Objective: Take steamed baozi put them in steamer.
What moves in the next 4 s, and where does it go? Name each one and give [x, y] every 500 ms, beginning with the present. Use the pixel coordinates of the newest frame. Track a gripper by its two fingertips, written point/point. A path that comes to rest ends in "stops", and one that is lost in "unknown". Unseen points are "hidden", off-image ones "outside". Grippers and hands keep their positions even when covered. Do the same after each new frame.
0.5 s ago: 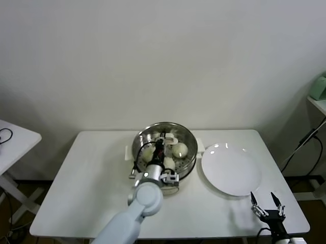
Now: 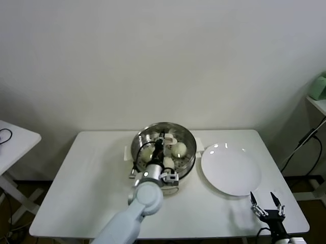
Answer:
robot's left gripper: [161, 130]/[161, 131] [162, 127]/[163, 133] [160, 125]/[162, 139] [157, 127]/[163, 142] [133, 130]/[152, 144] [94, 147]/[116, 152] [76, 177]/[96, 177] [72, 188]/[92, 186] [72, 191]/[93, 189]
robot's right gripper: [274, 194]/[253, 192] [273, 194]/[252, 192] [272, 194]/[252, 193] [271, 196]/[250, 194] [270, 195]/[250, 194] [267, 194]/[247, 193] [267, 193]/[246, 193] stops

